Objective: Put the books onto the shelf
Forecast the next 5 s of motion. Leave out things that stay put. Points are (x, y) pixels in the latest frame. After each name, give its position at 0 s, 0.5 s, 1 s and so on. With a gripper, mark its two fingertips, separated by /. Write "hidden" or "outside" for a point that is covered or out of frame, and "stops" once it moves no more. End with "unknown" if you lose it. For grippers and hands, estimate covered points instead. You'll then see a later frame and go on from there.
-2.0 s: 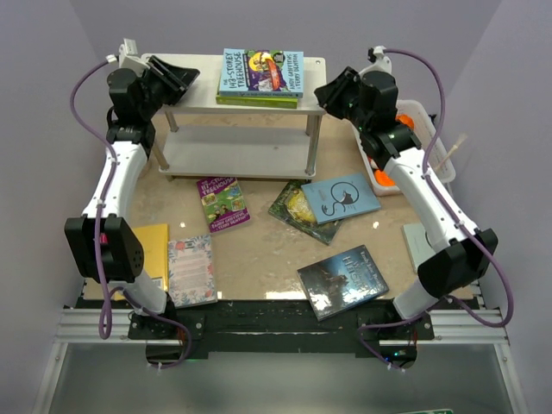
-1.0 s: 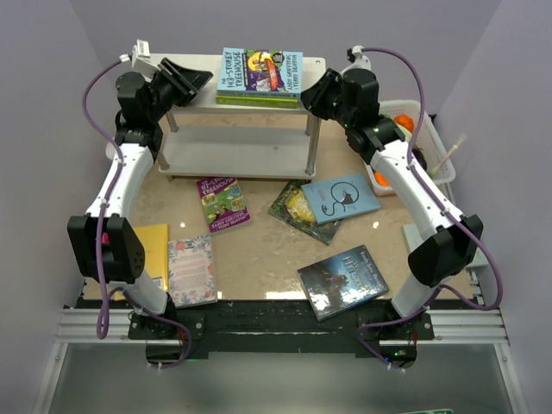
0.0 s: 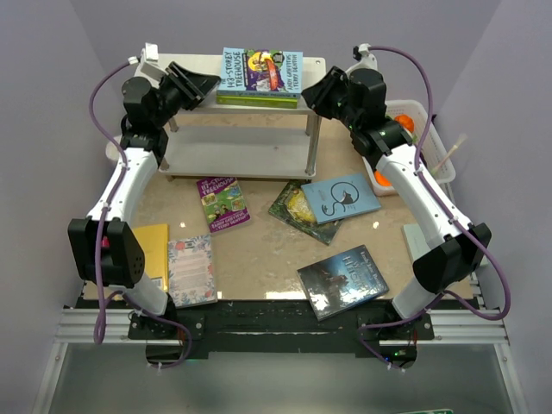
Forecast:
purple 117-Storey Treehouse book: (223, 203) (223, 203) (223, 203) (223, 203) (223, 203) (224, 202) (226, 204) (240, 215) (255, 229) (265, 225) (270, 225)
robot's left gripper: (215, 82)/(219, 78) (216, 86)/(220, 82) (207, 88)/(214, 81) (179, 158)/(188, 147) (196, 231)/(210, 216) (207, 224)/(215, 214) (210, 220)/(215, 215) (186, 202)/(203, 188) (201, 228)/(217, 219) (213, 215)/(221, 207) (222, 207)/(225, 206)
robot's right gripper: (304, 92)/(309, 94) (300, 93)/(306, 95) (302, 93)/(311, 97) (308, 167)/(316, 168) (251, 215)/(265, 215) (238, 210)/(252, 210) (241, 209)/(242, 210) (253, 236)/(256, 235) (282, 232)/(284, 232) (300, 223)/(302, 223) (296, 227)/(298, 227)

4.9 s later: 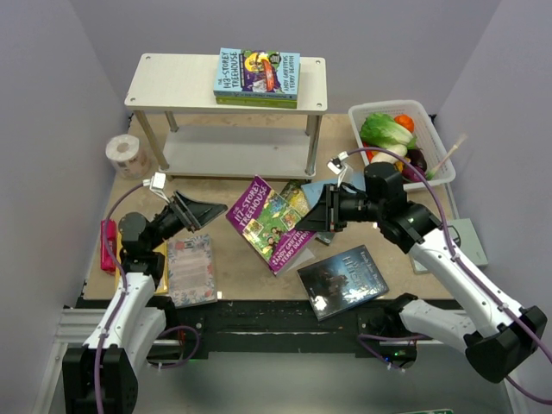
purple 117-Storey Treehouse book: (271, 224) (266, 226) (264, 227) (258, 194) (248, 90) (250, 36) (256, 39) (249, 48) (243, 57) (240, 61) (240, 61)
robot's left gripper: (222, 208)/(225, 206) (229, 211)/(231, 214) (237, 214)/(236, 216) (230, 197)/(230, 200) (196, 76)/(198, 78) (224, 36)/(226, 34) (228, 43)/(230, 40) (217, 55)/(229, 45) (197, 62)/(220, 53) (187, 58)/(212, 49) (194, 52)/(205, 48)
robot's right gripper: (297, 226)/(299, 226) (293, 227)/(295, 227) (289, 226)/(291, 226) (294, 210)/(305, 208) (313, 177)/(324, 176) (307, 161)/(319, 161) (304, 157)/(317, 157) (303, 154)/(316, 155) (302, 151)/(316, 153) stops

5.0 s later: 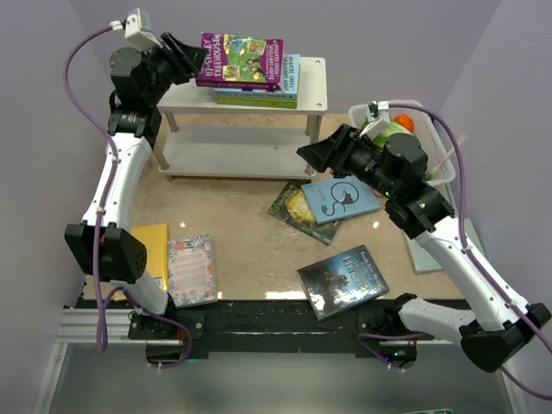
purple 117-Storey Treehouse book: (240, 61) (240, 61) (243, 61) (248, 61) (252, 61) stops
robot's left gripper: (195, 52)/(206, 49) (187, 58)/(203, 50) (203, 58)/(212, 54) (208, 56)/(216, 52) (213, 55)/(220, 52) (214, 56)/(222, 52) (216, 56)/(224, 52) (172, 57)/(189, 42) (204, 163)/(224, 149) (239, 255)/(258, 246) (259, 271)/(280, 267)
robot's right gripper: (300, 149)/(314, 151) (313, 83)/(323, 88) (296, 81)/(309, 86) (283, 71)/(297, 76) (284, 74)/(296, 79) (285, 75)/(297, 79) (286, 74)/(298, 78) (303, 67)/(321, 75) (338, 174)/(353, 179) (334, 237)/(345, 247) (351, 226)/(365, 236)

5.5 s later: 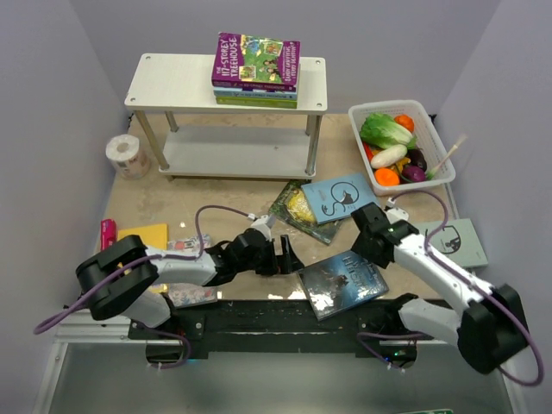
dark Wuthering Heights book: (342, 282) (342, 283) (340, 285) (337, 286) (337, 287) (338, 289) (339, 290) (336, 294) (303, 266) (271, 239) (259, 217)
robot's left gripper: (281, 266)/(303, 266) (295, 270)/(315, 271) (300, 278)/(317, 281) (298, 282)/(315, 285) (303, 286)/(317, 290) (309, 291)/(318, 294) (317, 294)/(326, 297) (314, 308)/(317, 308) (286, 295)/(289, 296) (248, 250)/(251, 250) (246, 236)/(249, 235)
robot's right gripper: (360, 251)/(376, 260) (355, 257)/(367, 261) (323, 261)/(335, 263) (357, 242)/(368, 248) (340, 260)/(350, 262) (329, 267)/(339, 268) (357, 242)/(366, 246) (342, 254)/(349, 256) (343, 218)/(355, 222) (307, 244)/(318, 249) (300, 236)/(303, 239)

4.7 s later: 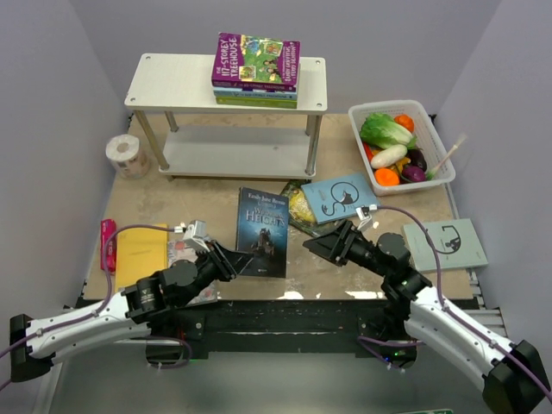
dark Wuthering Heights book: (262, 233) (258, 209) (265, 207) (267, 211) (270, 220) (273, 235) (271, 234) (261, 232) (243, 209) (244, 161) (246, 146)
robot's left gripper: (248, 252)/(253, 252) (249, 231)/(252, 230) (262, 224)/(265, 224) (252, 231)/(262, 227) (231, 228)/(239, 228) (240, 232)/(244, 234) (254, 233)/(259, 240) (252, 233)/(253, 234) (233, 213)/(236, 210) (232, 161)/(234, 158) (240, 146)/(241, 142)
robot's right gripper: (304, 243)/(310, 248) (295, 236)/(298, 242) (284, 229)/(284, 234) (274, 227)/(273, 230) (290, 232)/(291, 232) (300, 254)/(301, 253) (298, 256)/(298, 255) (299, 233)/(309, 230) (344, 209)/(354, 208) (357, 212)/(365, 212) (360, 212)/(368, 212)

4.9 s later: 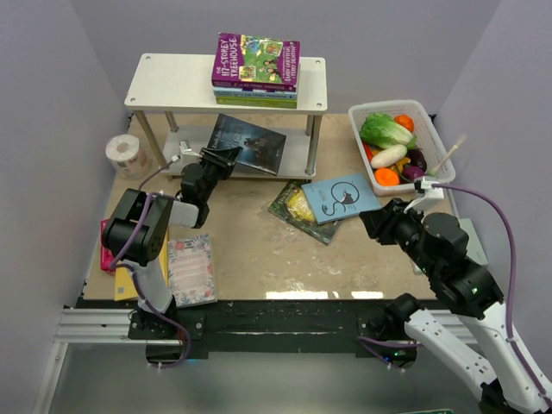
dark Wuthering Heights book: (246, 144) (245, 152) (245, 158) (246, 162) (246, 163) (246, 161) (246, 158) stops
robot's left gripper: (239, 150)/(240, 147) (239, 151)/(240, 147) (235, 171)/(243, 155) (235, 187)/(249, 172) (245, 188)/(255, 178) (248, 183)/(256, 174) (249, 179)/(257, 170) (243, 178)/(253, 167) (246, 207)/(256, 197) (232, 223)/(242, 216) (228, 235)/(239, 228)
robot's right gripper: (360, 211)/(368, 212) (358, 214)/(367, 215) (351, 219)/(360, 219) (344, 219)/(353, 220) (341, 223)/(350, 224) (344, 225)/(353, 226) (345, 228)/(354, 229) (334, 241)/(350, 247) (328, 241)/(340, 256) (335, 217)/(343, 233) (344, 207)/(345, 213)

